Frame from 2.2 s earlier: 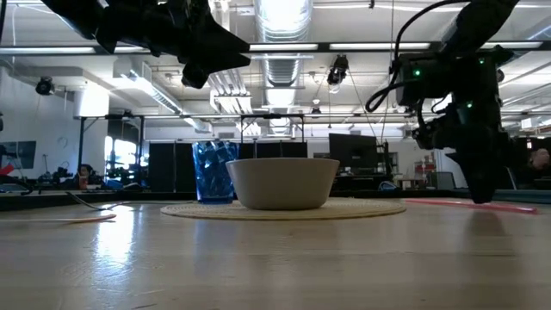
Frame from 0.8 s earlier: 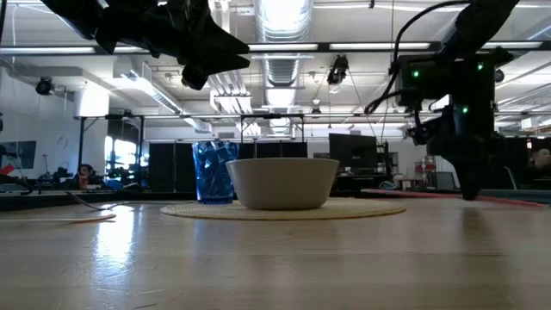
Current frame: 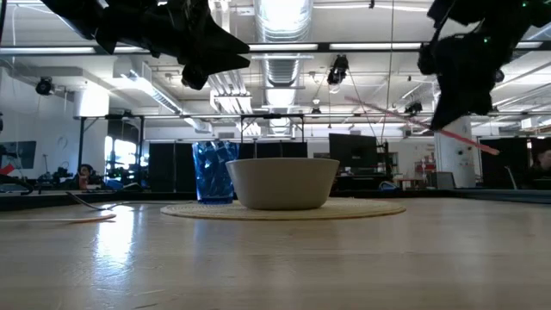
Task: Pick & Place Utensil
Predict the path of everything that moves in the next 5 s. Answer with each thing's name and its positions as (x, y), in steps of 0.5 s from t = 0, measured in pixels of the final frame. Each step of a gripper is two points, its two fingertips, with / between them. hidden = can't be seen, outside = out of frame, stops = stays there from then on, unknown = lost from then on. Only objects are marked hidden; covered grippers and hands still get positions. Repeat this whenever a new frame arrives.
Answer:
red plastic straw: (422, 124) (368, 58) (342, 57) (321, 53) (300, 53) (281, 57) (278, 60) (278, 60) (278, 62) (271, 60) (253, 54)
robot's left gripper: (249, 46)/(250, 33) (250, 42)/(251, 29) (251, 39)/(251, 27) (263, 22)/(262, 7) (271, 11)/outside (271, 8)/outside (270, 3)/outside outside outside (268, 4)/(268, 4) (247, 19)/(247, 19)
robot's right gripper: (433, 130)/(433, 130) (379, 69)/(379, 69) (354, 73)/(354, 73) (320, 55)/(319, 56) (300, 56)/(300, 57) (282, 63)/(282, 63) (279, 67)/(279, 67) (280, 68)/(280, 68) (282, 75)/(283, 80) (302, 67)/(302, 78) (333, 59)/(331, 68)

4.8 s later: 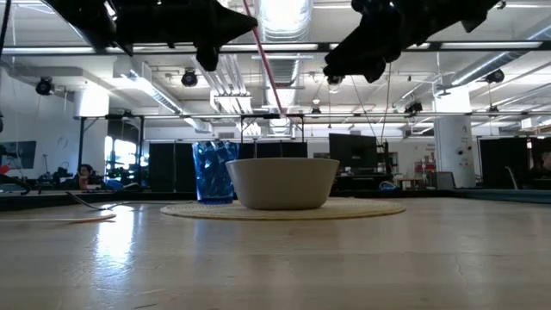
red plastic straw: (262, 53) (234, 55) (221, 71) (211, 90) (213, 109) (213, 122) (211, 130) (211, 134) (212, 134) (215, 135) (222, 137)
robot's left gripper: (256, 7)/(256, 7) (229, 21)/(229, 21) (208, 43)/(208, 43) (213, 59)/(213, 59) (217, 82)/(217, 82) (216, 94)/(216, 94) (213, 105)/(213, 105) (214, 109)/(214, 109) (211, 109)/(217, 108) (211, 110)/(222, 107) (215, 116)/(224, 112)
robot's right gripper: (327, 62)/(325, 72) (341, 63)/(338, 71) (341, 68)/(339, 75) (341, 68)/(339, 75) (341, 69)/(340, 75) (341, 69)/(340, 75) (342, 71)/(341, 76) stops

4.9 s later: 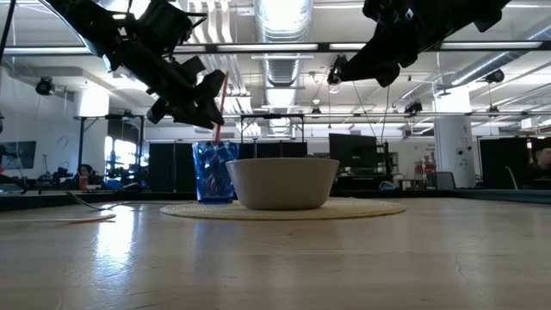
red plastic straw: (218, 136) (239, 139) stops
robot's left gripper: (213, 114)/(223, 111) (216, 119)/(225, 114) (202, 89)/(210, 84) (175, 74)/(180, 68) (143, 104)/(147, 99) (122, 139)/(126, 135) (123, 163)/(127, 161) (128, 178)/(132, 178) (130, 185)/(135, 186) (123, 197)/(128, 198) (120, 200)/(121, 201)

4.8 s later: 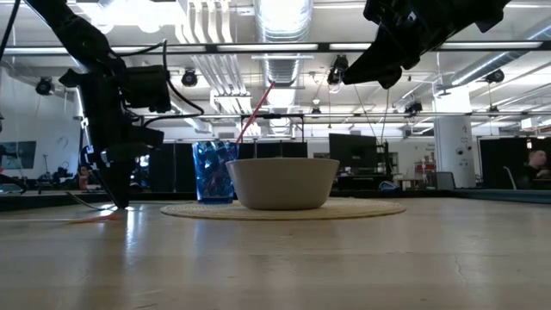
metal fork: (127, 202) (125, 202) (127, 187) (137, 158) (162, 108) (189, 80) (215, 52) (241, 46) (268, 45) (283, 45) (283, 45)
robot's left gripper: (120, 200)/(123, 201) (121, 200)/(121, 200) (120, 187)/(120, 187) (134, 151)/(134, 150) (156, 98)/(156, 98) (186, 70)/(186, 70) (210, 40)/(210, 40) (247, 29)/(248, 29) (277, 28)/(277, 28) (285, 36)/(285, 35) (283, 36)/(284, 36)
robot's right gripper: (346, 78)/(345, 81) (346, 77)/(345, 82) (346, 78)/(345, 81) (346, 78)/(345, 81) (346, 78)/(345, 81) (346, 78)/(345, 81) (345, 76)/(344, 79) (339, 46)/(337, 50) (332, 24)/(330, 28) (323, 23)/(327, 30) (319, 3)/(325, 16)

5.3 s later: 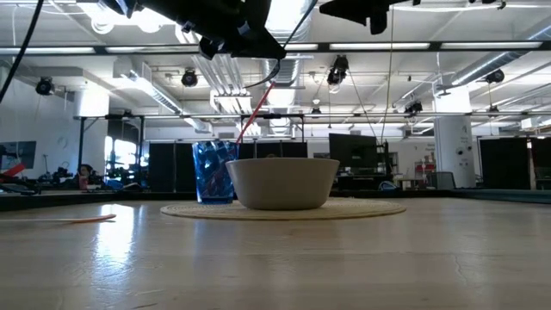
metal fork: (283, 45) (283, 46) (283, 47) (286, 55) (301, 71) (333, 59) (341, 59) (327, 85) (314, 106) (305, 138) (303, 154)
robot's left gripper: (283, 37)/(284, 37) (283, 38)/(283, 38) (283, 38)/(283, 38) (281, 41)/(283, 40) (276, 48)/(284, 46) (257, 41)/(266, 37) (249, 47)/(256, 44) stops
robot's right gripper: outside/(321, 10) (306, 1)/(315, 15) (309, 11)/(311, 15) (308, 12)/(308, 12) (312, 24)/(312, 24) (342, 9)/(342, 9) (354, 15)/(354, 15) (334, 53)/(334, 53) (318, 78)/(318, 78) (308, 116)/(308, 116) (304, 132)/(304, 132)

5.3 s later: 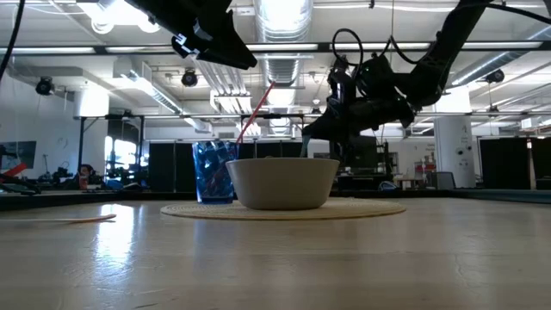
robot's left gripper: (248, 48)/(256, 44) (248, 48)/(256, 45) (248, 48)/(256, 45) (248, 48)/(256, 45) (248, 48)/(256, 45) (248, 49)/(255, 46) (245, 50)/(251, 47) (203, 54)/(207, 46) (137, 105)/(142, 95) (84, 144)/(95, 137) (55, 155)/(66, 142)
robot's right gripper: (302, 132)/(302, 132) (300, 135)/(300, 135) (301, 137)/(301, 137) (302, 140)/(302, 141) (303, 142)/(304, 148) (308, 139)/(310, 149) (323, 111)/(324, 120) (345, 57)/(341, 66) (349, 55)/(344, 64) (352, 68)/(348, 76) (352, 69)/(348, 76)

